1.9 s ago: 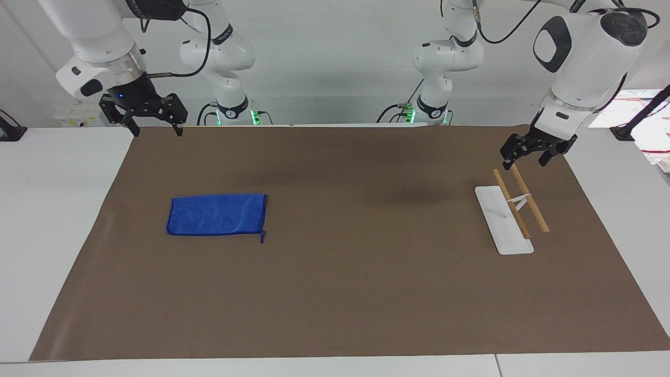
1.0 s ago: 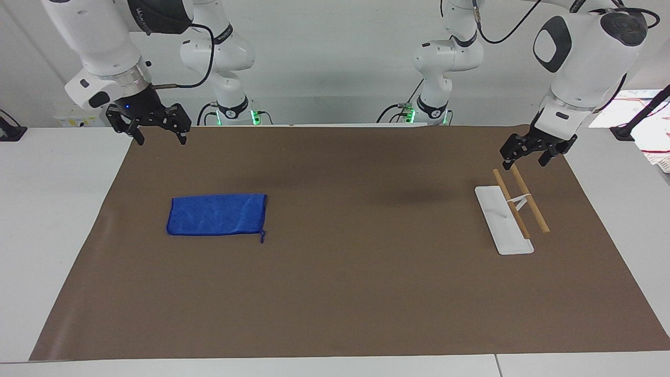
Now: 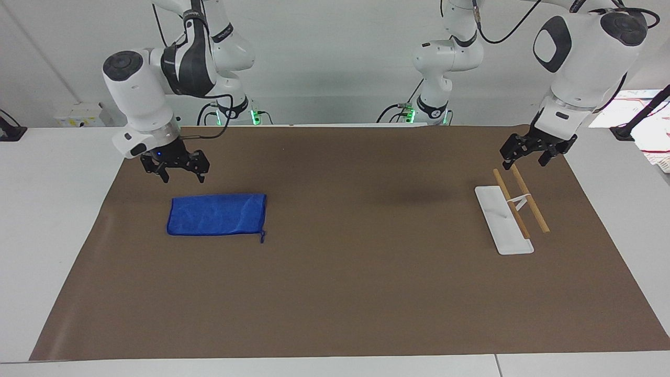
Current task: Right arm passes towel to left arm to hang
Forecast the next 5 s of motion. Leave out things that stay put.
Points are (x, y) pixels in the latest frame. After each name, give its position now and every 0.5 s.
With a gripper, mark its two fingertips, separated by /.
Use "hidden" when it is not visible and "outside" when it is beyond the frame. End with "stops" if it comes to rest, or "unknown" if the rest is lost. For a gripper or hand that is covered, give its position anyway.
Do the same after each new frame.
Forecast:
blue towel: (217, 215) (217, 215) (217, 215) (218, 215) (221, 215) (240, 209) (288, 203) (342, 201) (386, 197) (405, 188) (408, 183)
robot's left gripper: (508, 167)/(541, 163) (508, 167)/(541, 163) (508, 167)/(541, 163) (508, 167)/(541, 163) (508, 167)/(541, 163) (508, 167)/(541, 163) (508, 167)/(541, 163) (508, 167)/(541, 163) (479, 169)/(508, 164) (448, 195)/(460, 178) (423, 213)/(430, 191)
robot's right gripper: (168, 181)/(201, 181) (181, 207)/(212, 205) (187, 215)/(215, 214) (196, 217)/(211, 216) (203, 214)/(205, 214) (225, 202)/(227, 202) (278, 196)/(280, 196) (340, 193)/(341, 193) (385, 188)/(386, 188) (399, 179)/(400, 179) (404, 175)/(406, 175)

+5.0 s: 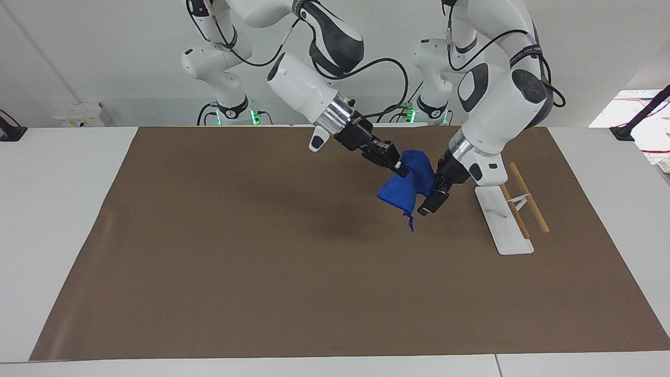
blue towel: (408, 183) (406, 185) (409, 188) (418, 212) (482, 218) (509, 200) (517, 189) (499, 183) (511, 204) (518, 205) (522, 207)
robot's left gripper: (423, 213)/(431, 191) (425, 205)/(428, 194) (436, 199)/(436, 199) (455, 200)/(456, 199) (513, 193)/(513, 192) (538, 183)/(538, 182) (553, 170)/(553, 169) (526, 162)/(526, 161) (551, 182)/(551, 181) (574, 190)/(574, 189) (584, 200)/(584, 199)
robot's right gripper: (404, 175)/(406, 175) (402, 177)/(404, 177) (401, 178)/(402, 178) (369, 197)/(383, 195) (293, 228)/(320, 226) (218, 224)/(251, 224) (166, 170)/(204, 173) (131, 126)/(171, 129) (142, 145)/(181, 147) stops

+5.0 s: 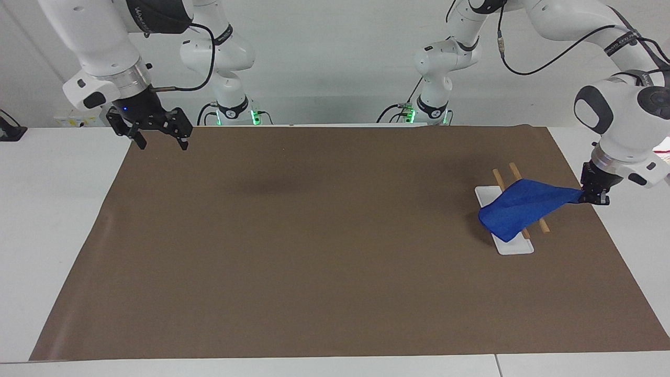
robot's left gripper: (584, 200)/(584, 199) (582, 206)/(581, 199) (583, 223)/(580, 197) (557, 216)/(574, 196) (500, 210)/(528, 199) (482, 187)/(513, 180) (507, 168)/(539, 162) (514, 163)/(545, 157) (514, 163)/(545, 157) (514, 161)/(548, 157) (516, 156)/(550, 152)

